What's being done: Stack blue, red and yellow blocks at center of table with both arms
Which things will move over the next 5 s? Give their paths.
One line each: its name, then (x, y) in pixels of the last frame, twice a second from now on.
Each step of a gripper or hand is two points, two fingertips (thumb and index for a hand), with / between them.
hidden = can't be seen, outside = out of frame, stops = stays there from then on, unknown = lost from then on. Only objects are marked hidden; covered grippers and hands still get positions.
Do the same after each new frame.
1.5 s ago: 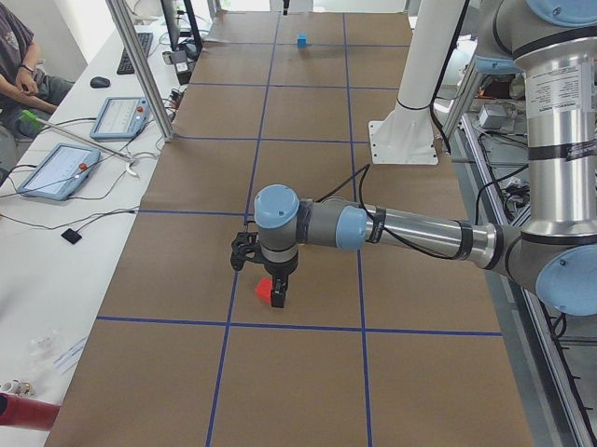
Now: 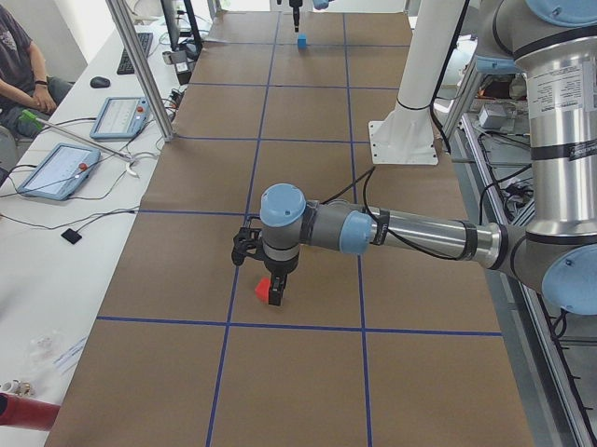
blue block: (301, 41) (301, 41) (301, 41) (301, 41) (301, 41) (301, 41) (301, 41) (301, 41) (293, 45) (285, 49) (281, 71)
hand on the right: (35, 102)/(44, 109) (49, 93)/(57, 98) (62, 84)/(70, 87) (69, 81)/(76, 83) (70, 82)/(77, 84) outside outside outside outside outside outside
robot's right gripper: (298, 34)/(297, 27) (301, 42)/(300, 35) (304, 47)/(303, 39) (302, 49)/(302, 42) (302, 50)/(301, 43) (302, 50)/(301, 43) (303, 50)/(302, 43) (303, 51)/(302, 45) (299, 46)/(298, 41) (285, 48)/(286, 44) (282, 94)/(284, 89)

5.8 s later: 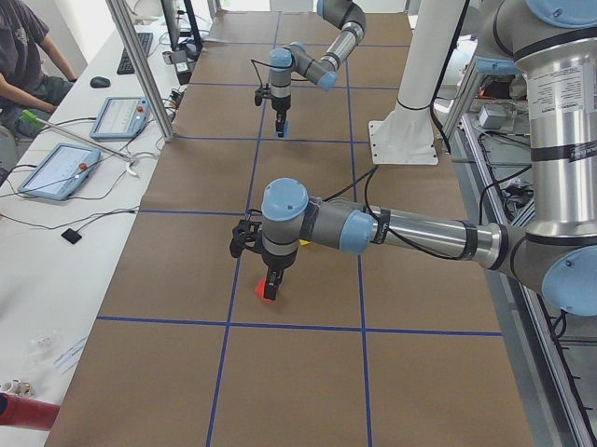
robot's left gripper: (271, 295)/(280, 265) (272, 293)/(281, 263) (272, 293)/(281, 263) (272, 291)/(281, 261) (272, 290)/(281, 260) (270, 294)/(280, 264) (263, 307)/(277, 279) (267, 304)/(281, 280) (264, 305)/(278, 282) (260, 302)/(275, 280) (260, 302)/(274, 280)
robot's right gripper: (281, 139)/(282, 132) (281, 142)/(283, 135) (281, 143)/(283, 136) (283, 144)/(284, 136) (283, 145)/(285, 135) (281, 141)/(284, 129) (280, 114)/(284, 104) (281, 99)/(285, 90) stops

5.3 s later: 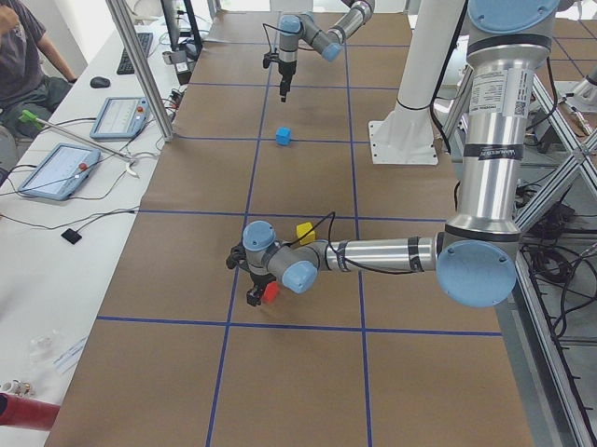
red block: (269, 291) (269, 291) (269, 291) (269, 268) (270, 235) (273, 180) (276, 138) (280, 121) (281, 118) (281, 121) (283, 123)
robot's left gripper: (258, 303)/(273, 281) (259, 304)/(274, 282) (262, 301)/(274, 284) (268, 287)/(276, 274) (266, 239)/(272, 225) (262, 182)/(265, 168) (279, 142)/(281, 131) (279, 126)/(283, 117) (275, 125)/(280, 118) (277, 131)/(282, 124) (280, 133)/(285, 126)
robot's right gripper: (284, 104)/(287, 94) (284, 105)/(288, 95) (285, 106)/(288, 96) (285, 106)/(289, 96) (284, 103)/(287, 94) (282, 88)/(286, 78) (284, 73)/(286, 63) (286, 65)/(287, 55) stops

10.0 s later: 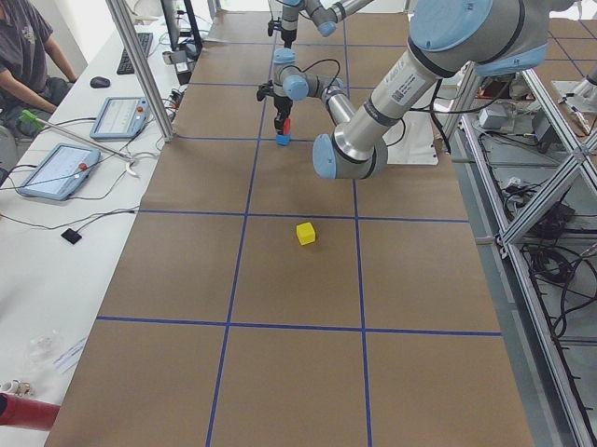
yellow block: (306, 234) (306, 234) (306, 234) (306, 234) (306, 234) (306, 234) (306, 234) (306, 234) (304, 227) (301, 217) (298, 206)
robot's left gripper: (281, 135)/(285, 128) (280, 136)/(285, 128) (280, 136)/(285, 127) (278, 130)/(285, 118) (283, 144)/(289, 129) (298, 205)/(299, 187) (308, 232)/(302, 212) (307, 239)/(300, 220) (307, 247)/(299, 228) (311, 241)/(305, 226) (304, 211)/(299, 199)

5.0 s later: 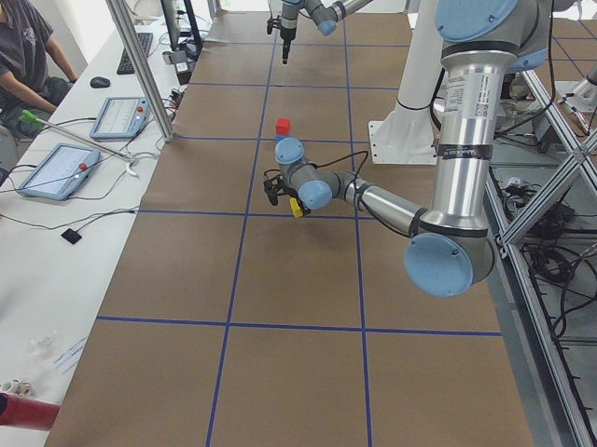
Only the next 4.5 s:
yellow block: (298, 207) (288, 154) (280, 119) (274, 112) (274, 112) (275, 113) (277, 115) (279, 115) stops
robot's left gripper: (304, 211)/(300, 200) (290, 152)/(289, 142) (283, 123)/(283, 114) (277, 119)/(278, 111) (277, 122)/(279, 114) (278, 122)/(280, 115) (281, 123)/(282, 116) (283, 125)/(285, 117) stops
robot's right gripper: (285, 66)/(287, 56) (285, 66)/(287, 56) (284, 61)/(286, 51) (285, 53)/(288, 44) stops

